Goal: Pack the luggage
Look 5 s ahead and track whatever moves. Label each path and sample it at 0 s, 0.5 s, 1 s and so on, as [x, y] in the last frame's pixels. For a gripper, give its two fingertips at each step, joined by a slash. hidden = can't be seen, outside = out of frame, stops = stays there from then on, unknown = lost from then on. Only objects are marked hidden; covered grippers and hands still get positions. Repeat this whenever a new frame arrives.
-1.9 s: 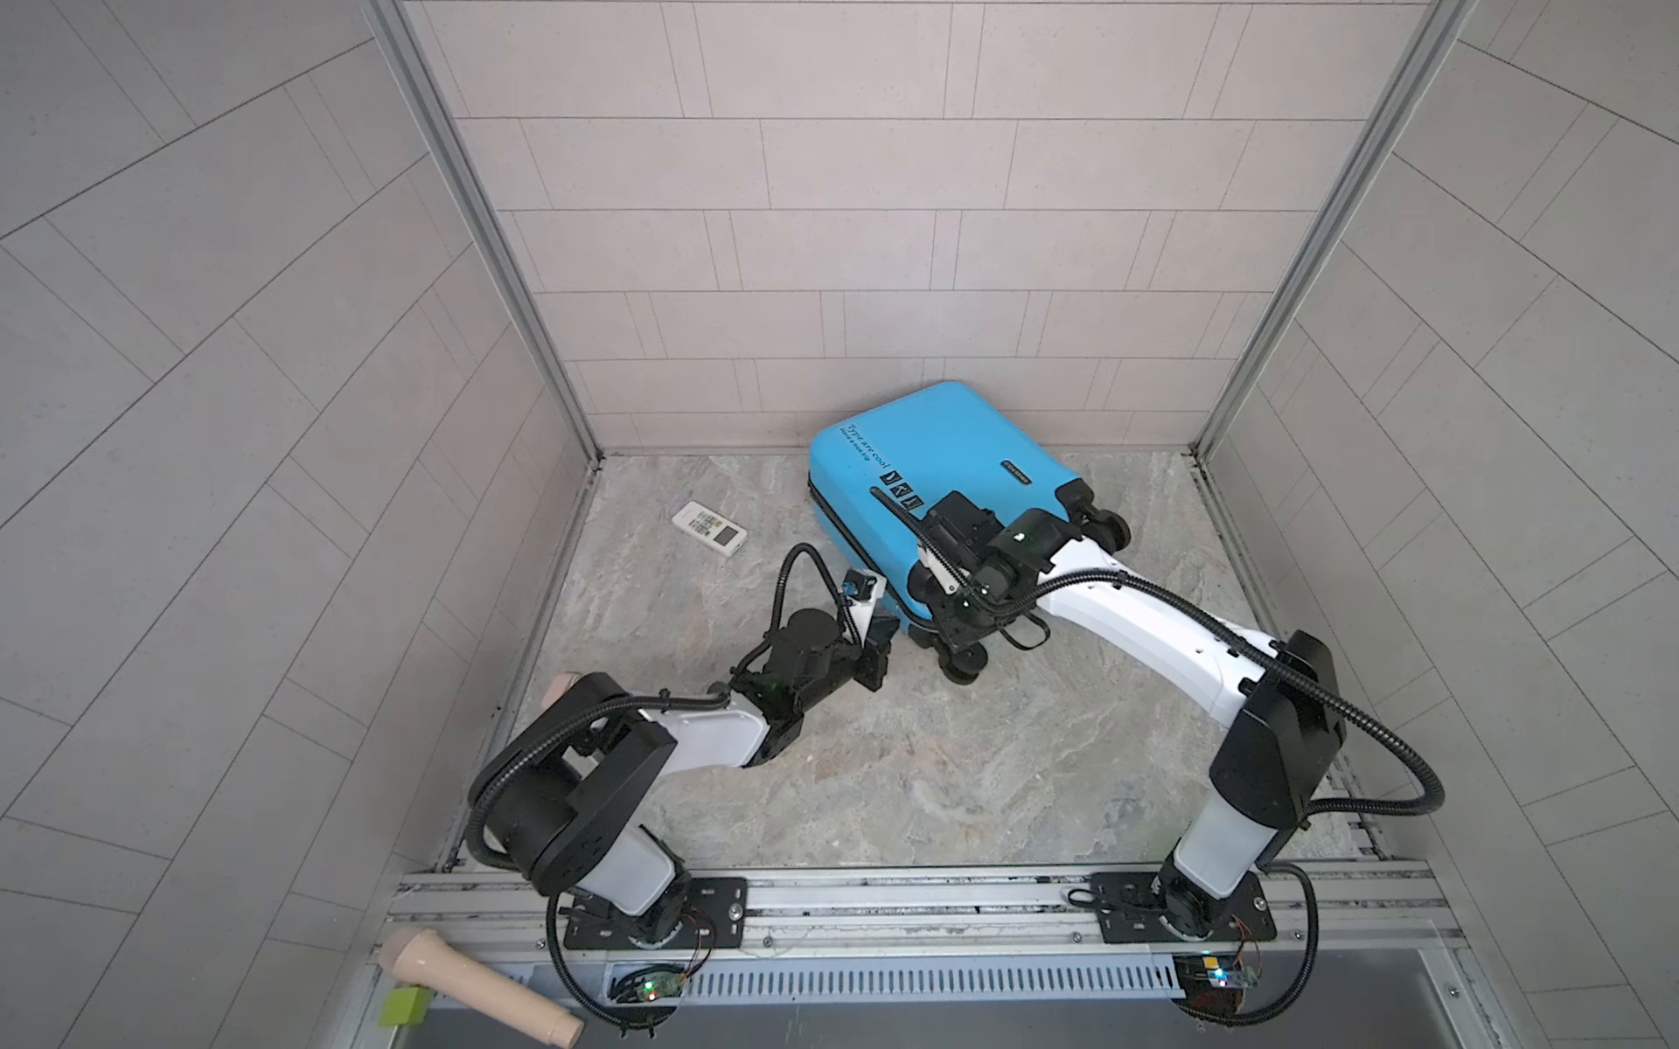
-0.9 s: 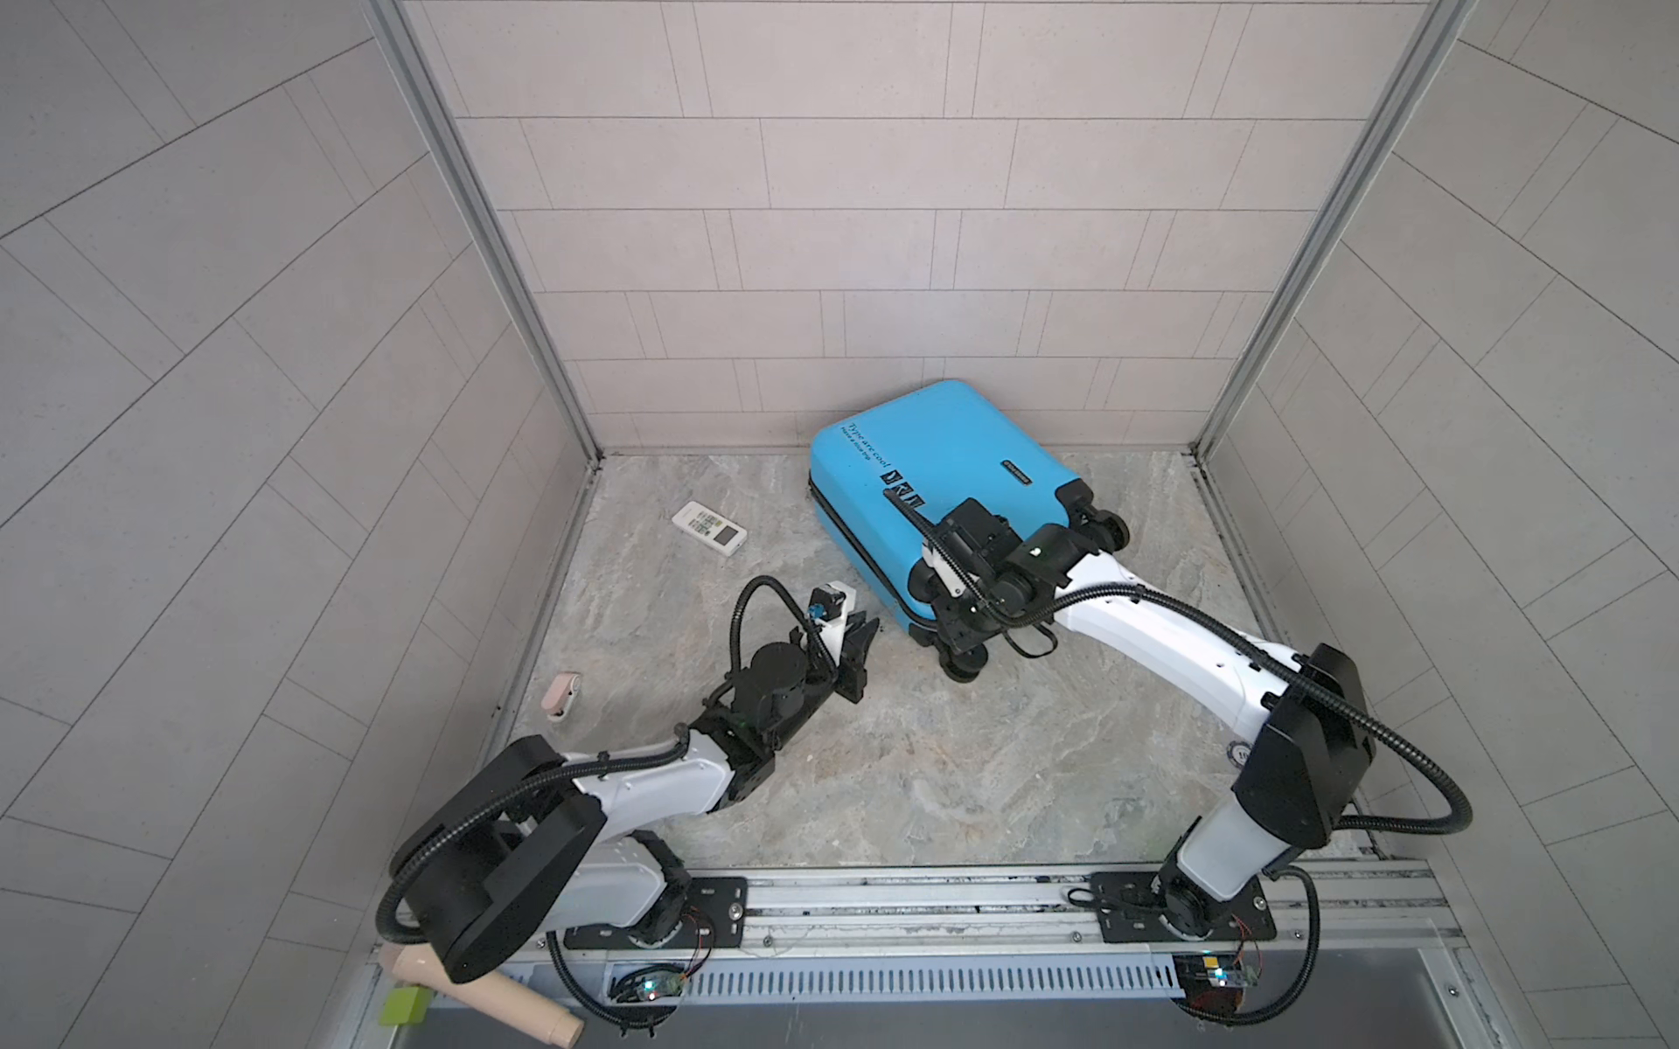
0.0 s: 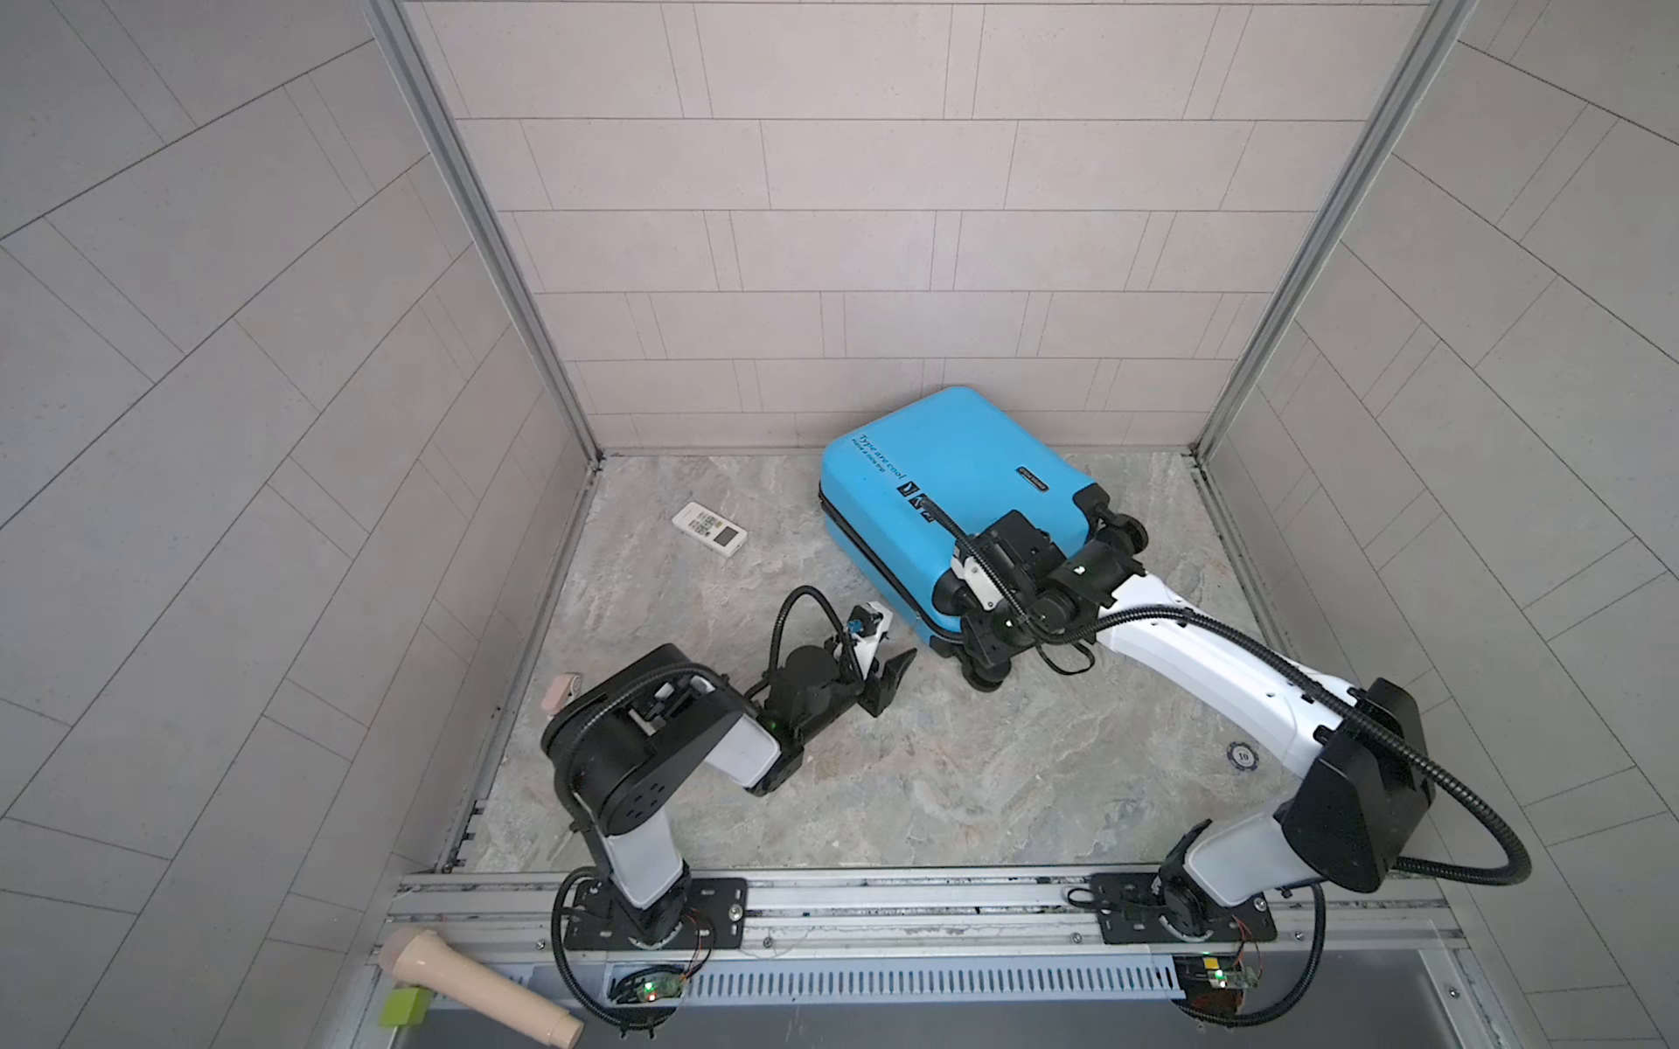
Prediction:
left gripper: [887, 629]/[918, 650] [910, 624]/[926, 635] [916, 618]/[925, 624] [913, 612]/[921, 617] [906, 611]/[914, 616] [907, 613]/[915, 619] [911, 616]/[919, 621] [918, 622]/[926, 627] [922, 627]/[930, 632] [928, 631]/[936, 636] [937, 635]/[945, 640]

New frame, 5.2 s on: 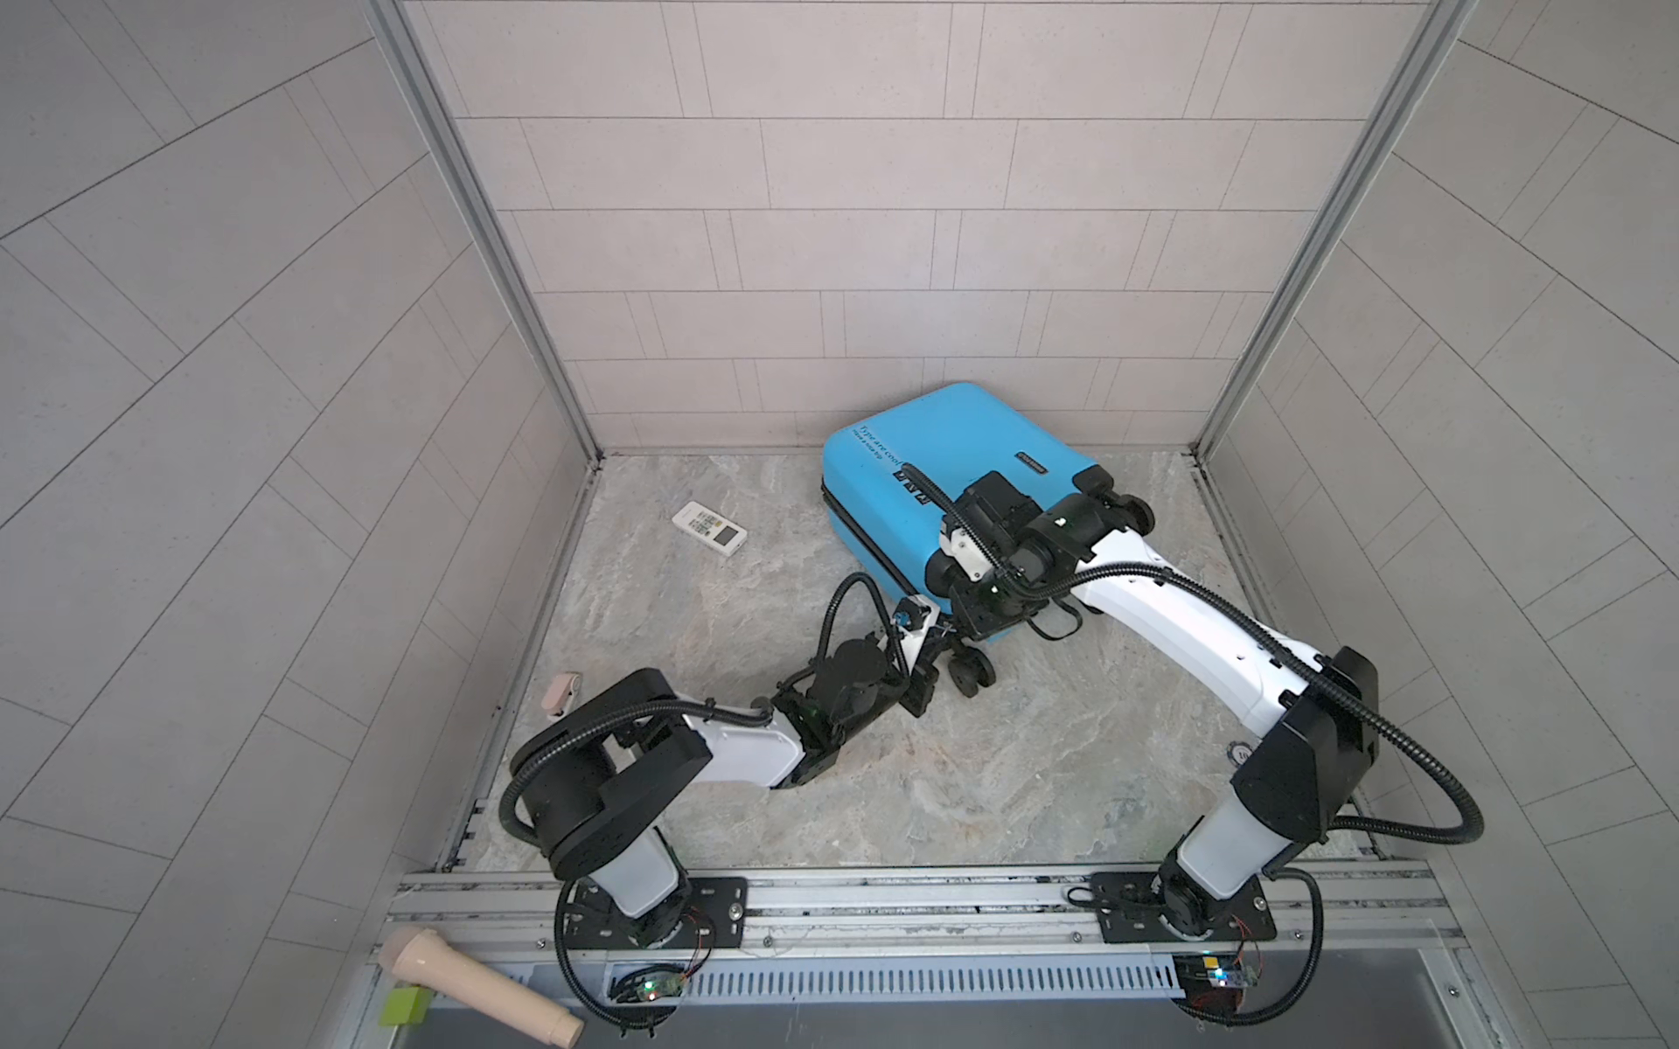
blue wheeled suitcase: [968, 522] [965, 524] [968, 538] [973, 545] [973, 545] [970, 544] [946, 540] [907, 541] [879, 545] [863, 549] [850, 550]
left gripper: [939, 637]/[947, 643] [944, 640]/[955, 645] [952, 661]/[960, 666] [960, 671]/[968, 677] [957, 670]/[965, 675] [952, 663]/[962, 668] [927, 660]/[938, 665] [875, 658]/[886, 663] [853, 664]/[865, 669] [858, 663]/[878, 668] [859, 649]/[895, 653]
right gripper: [944, 601]/[963, 629] [937, 603]/[955, 632] [1000, 553]/[1007, 590] [1104, 519]/[1107, 553] [1104, 527]/[1104, 561] [1100, 524]/[1101, 559] [1072, 526]/[1078, 563] [1023, 548]/[1031, 583] [991, 564]/[999, 601] [971, 574]/[979, 610] [953, 579]/[961, 614]

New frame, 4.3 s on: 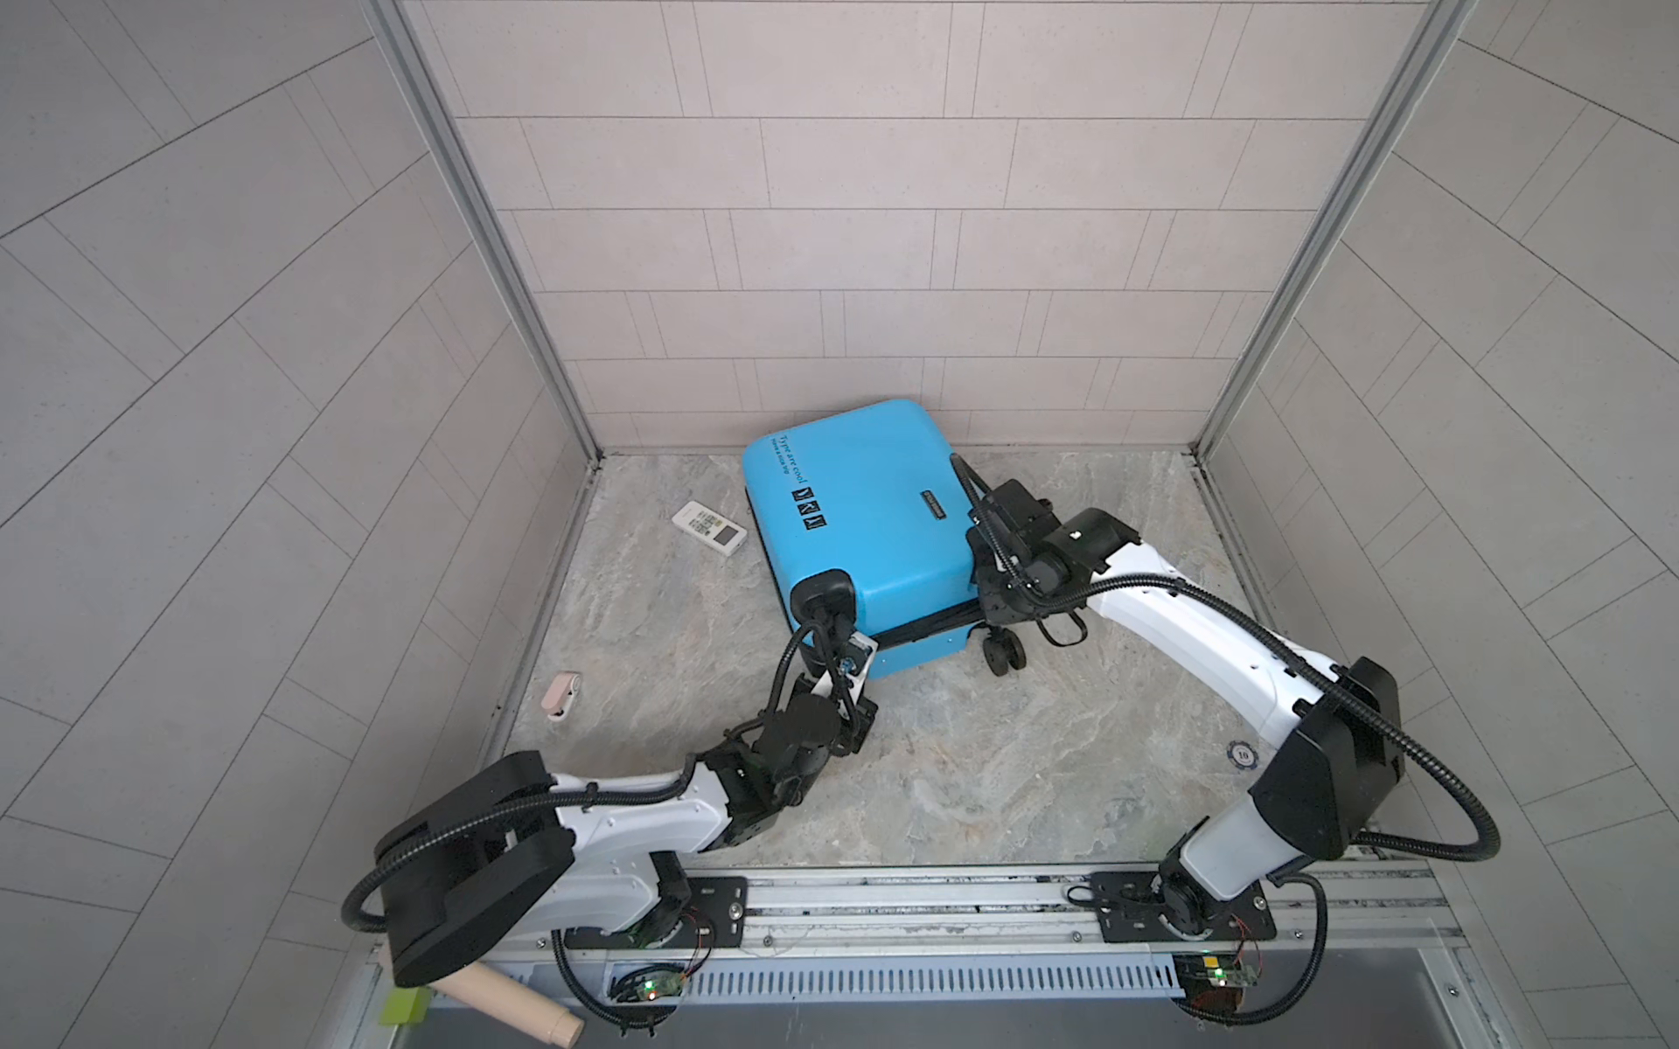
blue wheeled suitcase: [868, 548] [855, 549] [842, 550] [834, 551] [834, 551] [834, 551] [876, 540] [901, 536] stops
left gripper: [858, 669]/[871, 674] [859, 655]/[888, 659] [860, 640]/[905, 644] [784, 564]/[853, 564] [752, 538]/[789, 552] [749, 501]/[764, 526] [811, 463]/[822, 494] [847, 458]/[849, 492] [860, 547]/[867, 566] [868, 632]/[881, 637] [866, 616]/[876, 622]
right gripper: [979, 572]/[986, 608] [960, 577]/[968, 612] [942, 582]/[950, 616] [934, 593]/[942, 627] [926, 593]/[935, 625] [924, 591]/[935, 622] [962, 592]/[968, 624] [983, 591]/[986, 624] [984, 591]/[986, 625] [979, 593]/[981, 627] [971, 595]/[968, 629]

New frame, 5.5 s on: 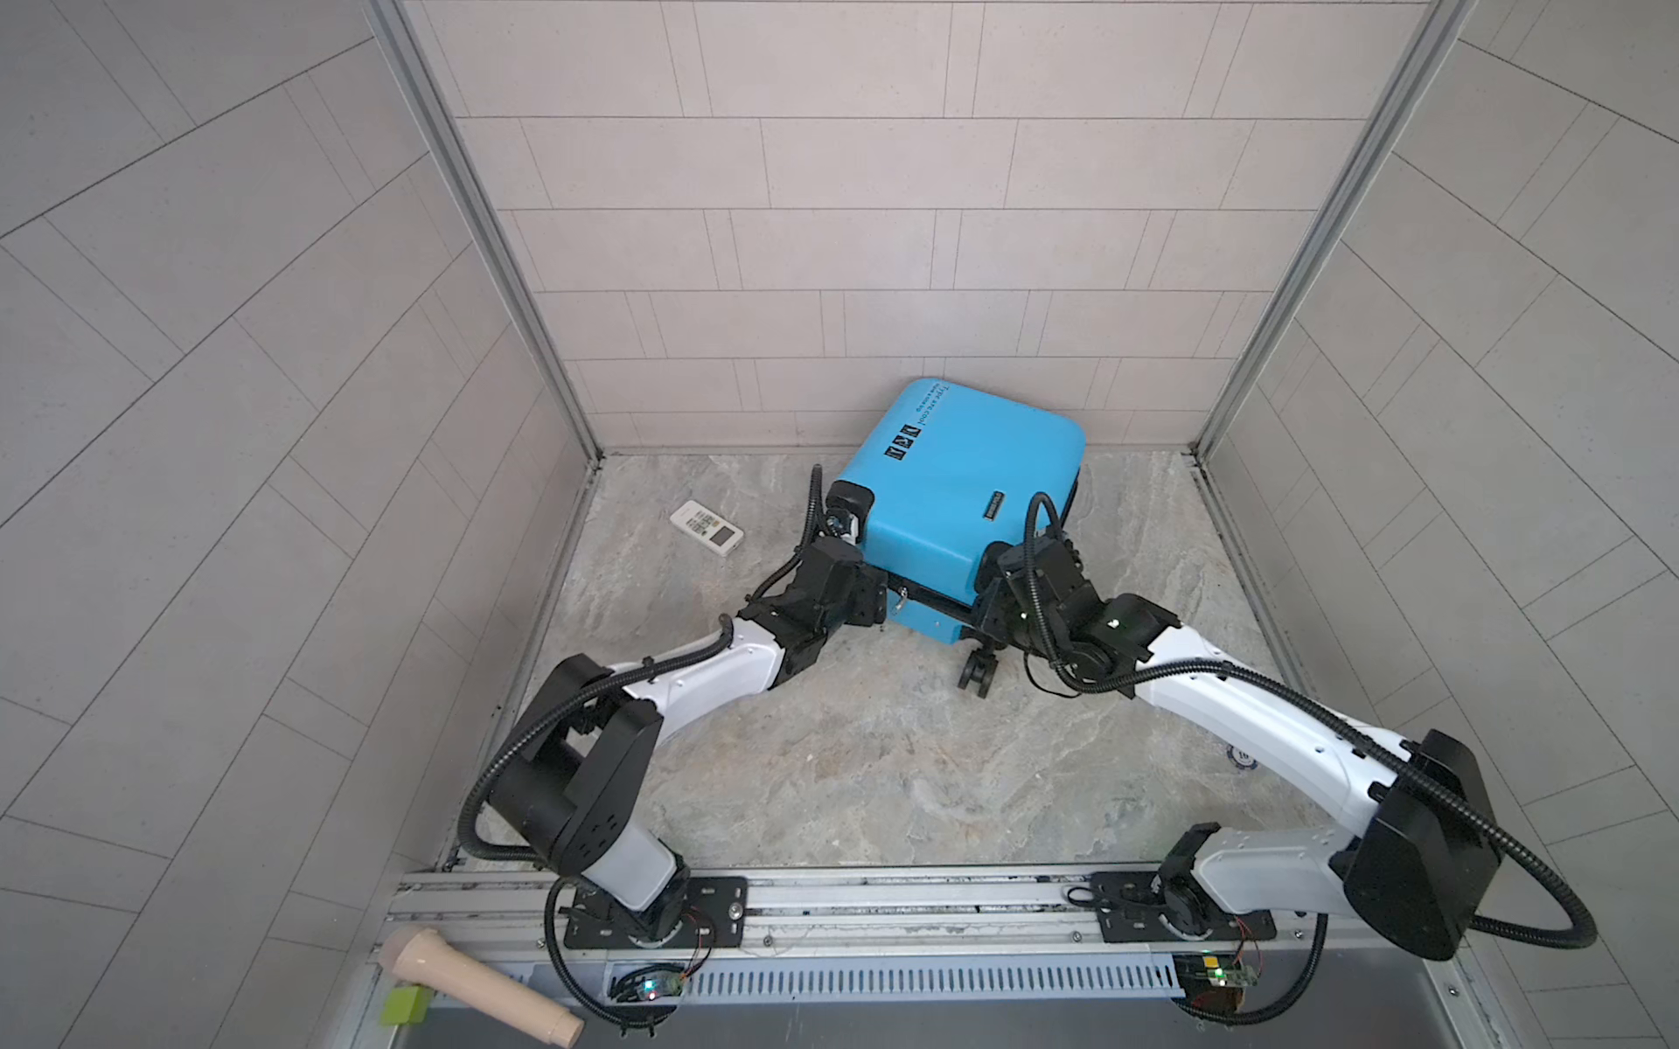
blue wheeled suitcase: [955, 519] [916, 524] [895, 530] [887, 532] stops
left gripper: [884, 582]/[895, 590] [858, 624]/[874, 629] [865, 632]/[877, 637] [872, 631]/[882, 637] [866, 626]/[876, 631] [859, 621]/[869, 626] [867, 622]/[879, 627] [905, 632]/[918, 637] [937, 634]/[952, 639] [951, 634]/[979, 644] [936, 641]/[974, 652]
right gripper: [989, 590]/[979, 624] [971, 585]/[965, 619] [965, 585]/[962, 621] [961, 585]/[959, 622] [957, 585]/[954, 622] [955, 583]/[952, 620] [953, 582]/[952, 619] [951, 584]/[951, 620] [956, 583]/[956, 620] [962, 579]/[962, 616] [963, 566]/[963, 601]

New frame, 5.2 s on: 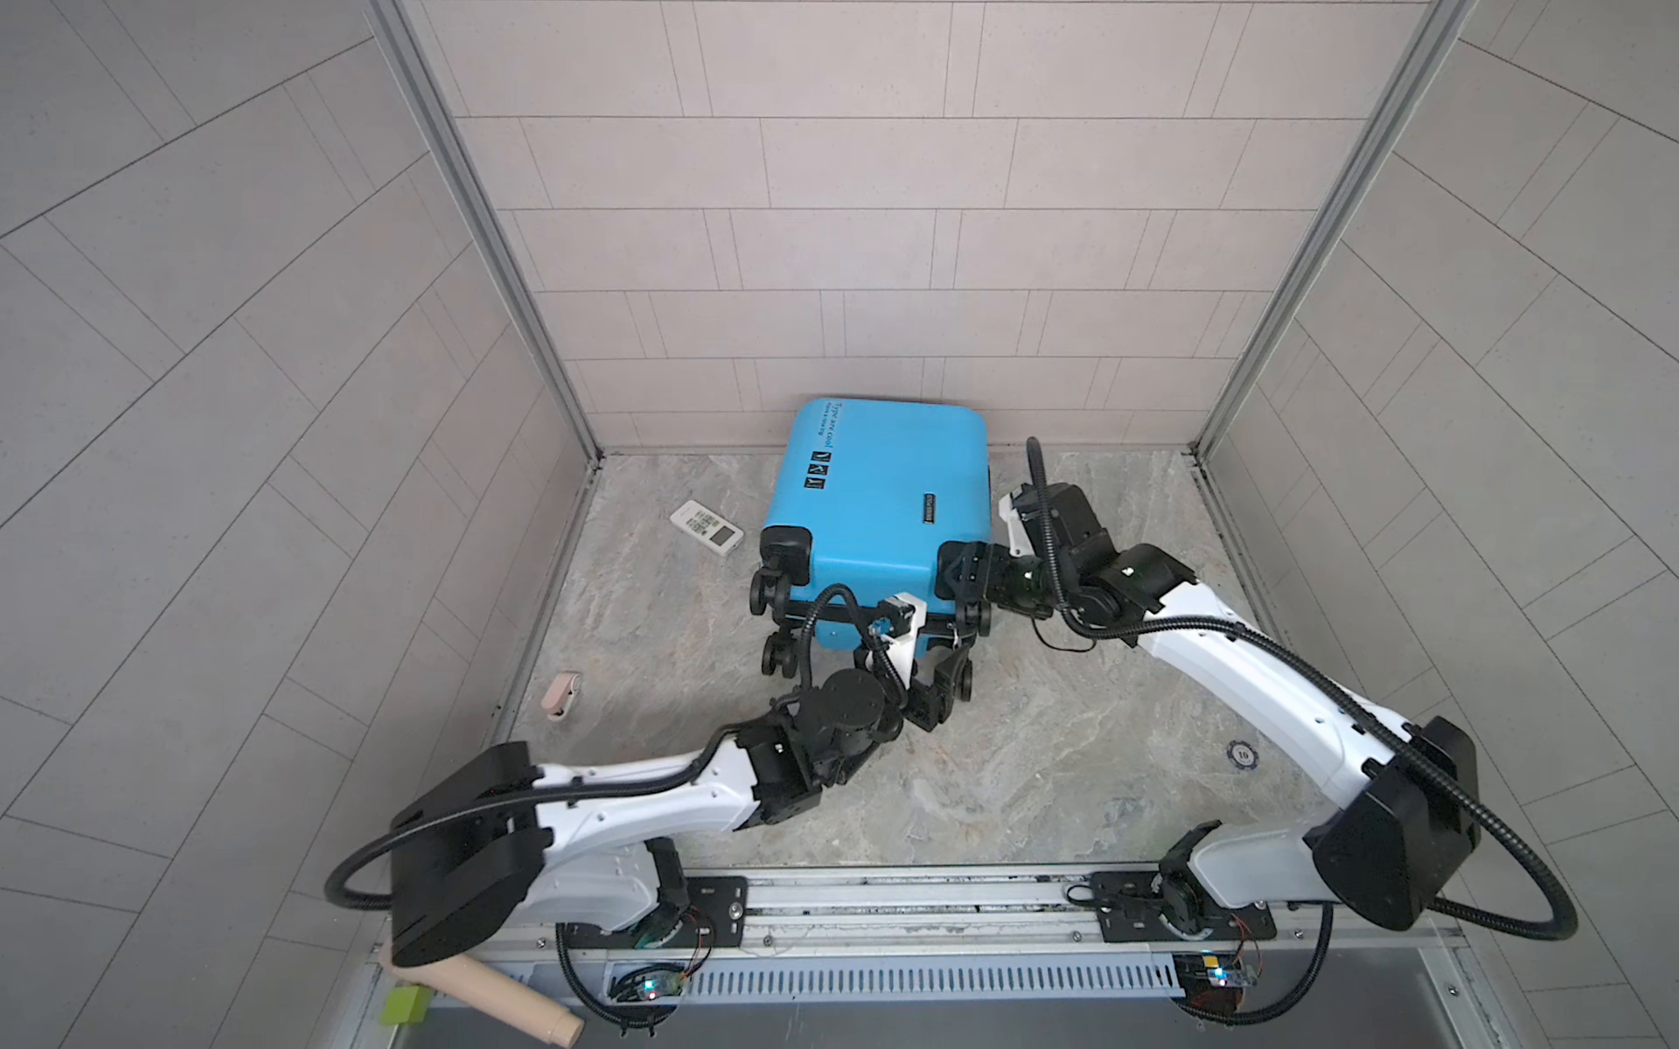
left gripper: [923, 645]/[963, 656] [805, 582]/[842, 593] [829, 609]/[857, 621] [857, 614]/[877, 623] [866, 608]/[884, 616] [866, 608]/[884, 616] [871, 608]/[890, 616] [915, 617]/[936, 629] [990, 625]/[1007, 643] [1006, 617]/[1019, 633] [1010, 614]/[1023, 629]
right gripper: [963, 559]/[963, 593] [1023, 603]/[1031, 616] [972, 644]/[980, 657] [948, 643]/[952, 655] [950, 637]/[952, 648] [950, 637]/[952, 648] [950, 637]/[952, 647] [952, 635]/[954, 645] [958, 635]/[960, 645] stops

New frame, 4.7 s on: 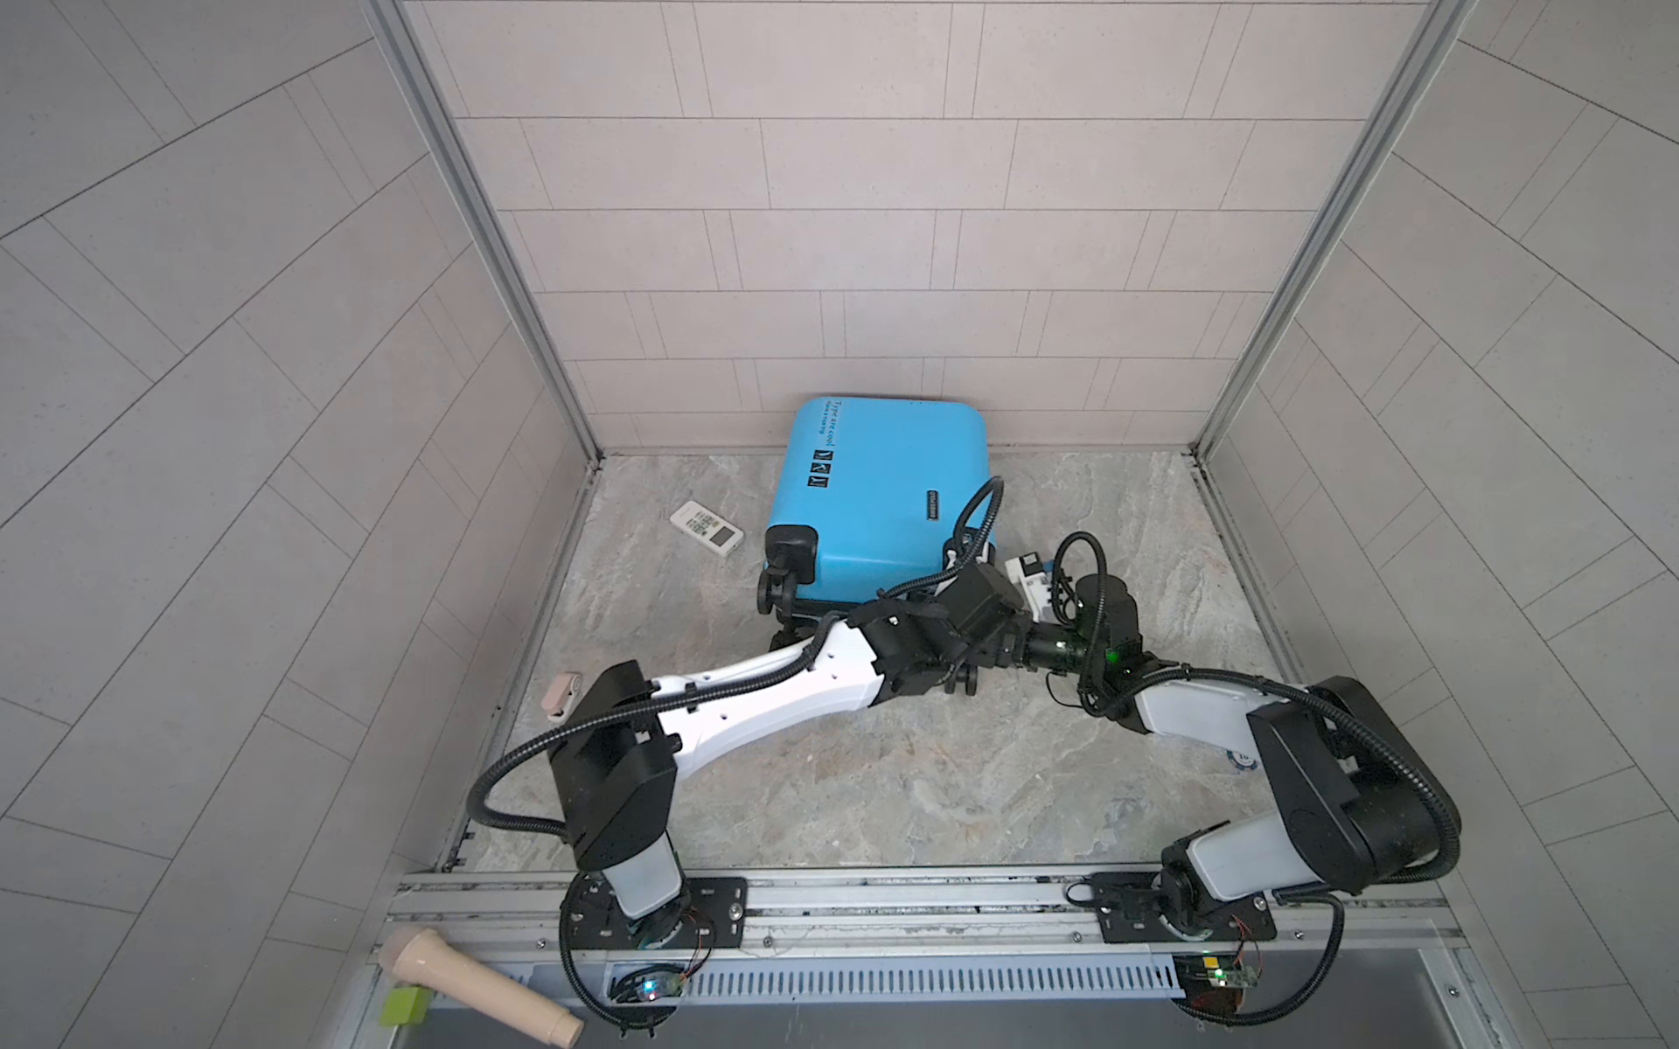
blue wheeled suitcase: [881, 532] [881, 529] [881, 527] [888, 529] [906, 528] [925, 527] stops
left gripper: [1007, 614]/[1020, 629] [1011, 614]/[1024, 629] [1011, 614]/[1024, 629] [1004, 615]/[1017, 631] [992, 614]/[1005, 630] [972, 612]/[987, 625] [1018, 604]/[1033, 621] [1065, 593]/[1078, 614] [1076, 590]/[1086, 611] [1081, 593]/[1091, 614] [1049, 608]/[1061, 627]
right gripper: [965, 635]/[968, 645] [967, 633]/[970, 643] [979, 634]/[982, 644] [994, 633]/[998, 644] [1009, 626]/[1015, 637] [1032, 620]/[1037, 630] [1036, 619]/[1041, 629] [1036, 619]/[1041, 629] [1036, 622]/[1041, 632] stops

